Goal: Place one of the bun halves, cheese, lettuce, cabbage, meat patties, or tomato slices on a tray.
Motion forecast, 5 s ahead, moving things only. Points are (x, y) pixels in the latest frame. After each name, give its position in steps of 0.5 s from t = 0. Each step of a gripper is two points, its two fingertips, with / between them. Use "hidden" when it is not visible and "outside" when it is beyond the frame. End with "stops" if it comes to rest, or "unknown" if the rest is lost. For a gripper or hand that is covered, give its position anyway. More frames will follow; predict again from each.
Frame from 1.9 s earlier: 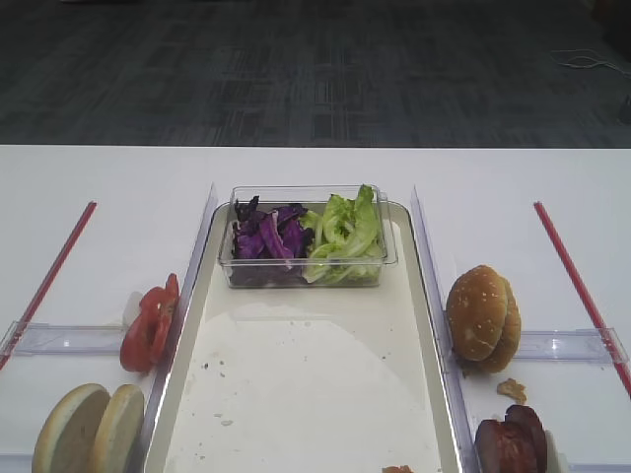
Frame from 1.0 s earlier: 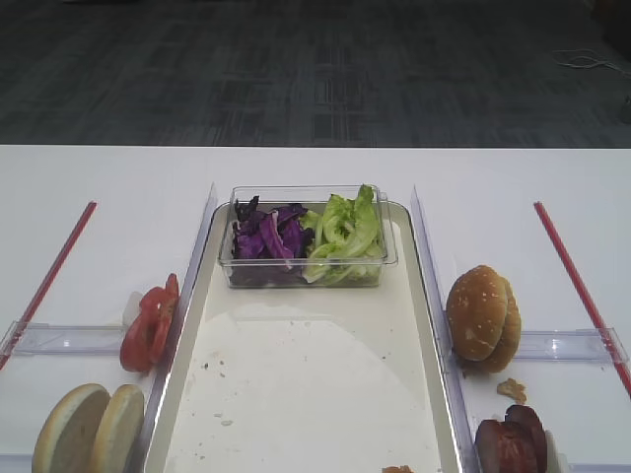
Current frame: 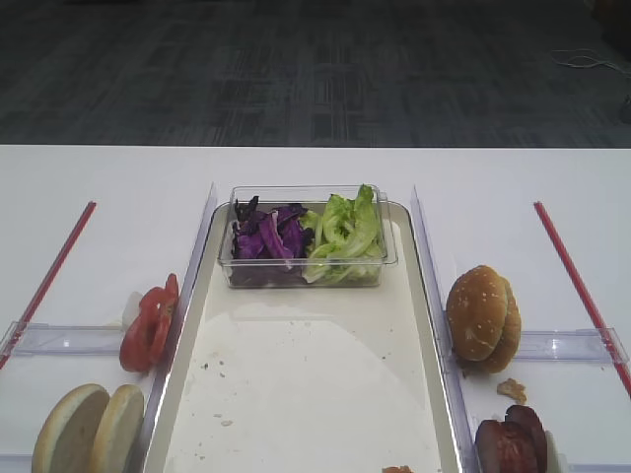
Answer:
robot's left gripper: outside outside outside outside outside outside outside outside outside/(23, 436) (75, 413)/(116, 415) (90, 418)/(129, 420)

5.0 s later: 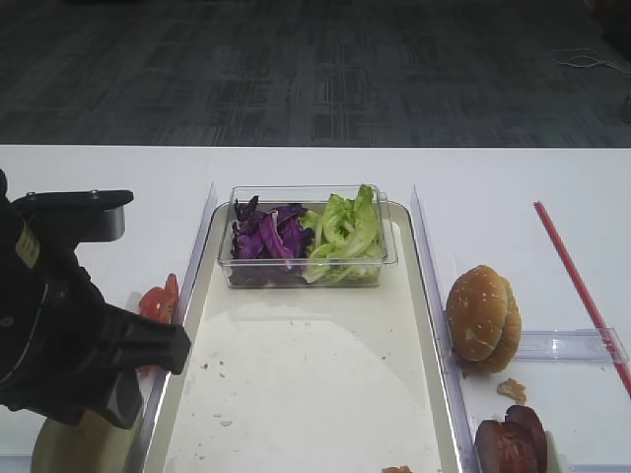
pale bun half: (117, 436) (117, 436) (117, 436) (115, 436) (112, 436) (110, 437) (105, 437) (108, 423) (131, 393) (172, 375) (214, 355)
robot's left gripper: (88, 416)/(127, 418) (94, 416)/(132, 418) (96, 430)/(134, 433) (98, 435)/(126, 438) (105, 434)/(117, 436) (106, 436)/(112, 437) (100, 441)/(105, 442) (94, 419)/(99, 420) (99, 397)/(103, 397) (158, 344)/(162, 344) (206, 349)/(209, 349)

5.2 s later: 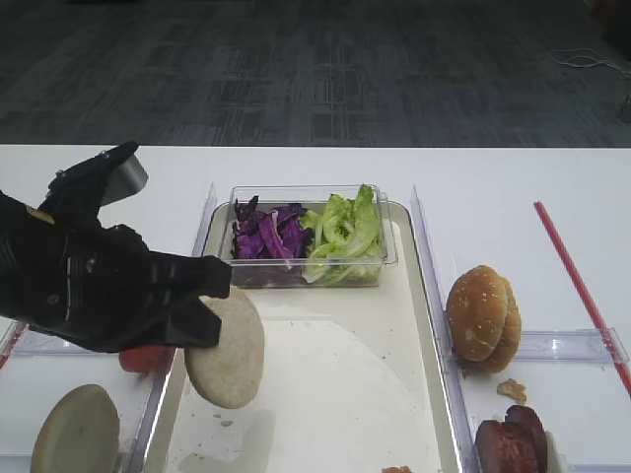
pale bun half: (225, 347) (263, 367) (284, 384) (296, 394) (304, 399) (312, 406) (319, 413) stops
robot's left gripper: (213, 336)/(216, 336) (252, 358)/(254, 357) (276, 375)/(278, 374) (278, 387)/(279, 386) (270, 388)/(289, 378) (267, 390)/(293, 374) (284, 374)/(311, 360) (264, 370)/(294, 364) (204, 356)/(237, 357) (175, 303)/(207, 308) (145, 294)/(177, 303)

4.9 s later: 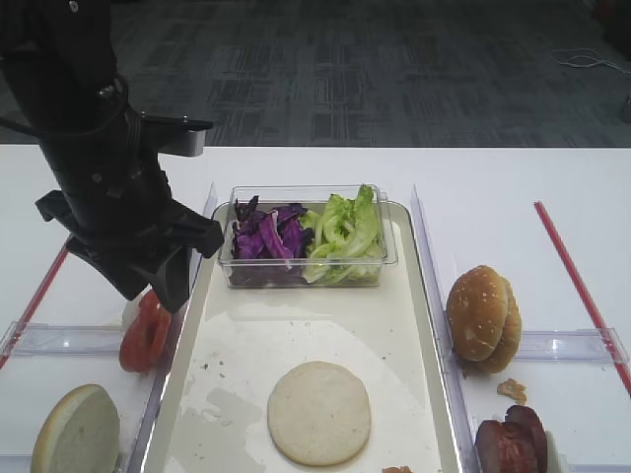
robot's left gripper: (146, 295)/(178, 303) (88, 272)/(121, 277) outside/(2, 237) outside outside outside outside outside outside outside outside

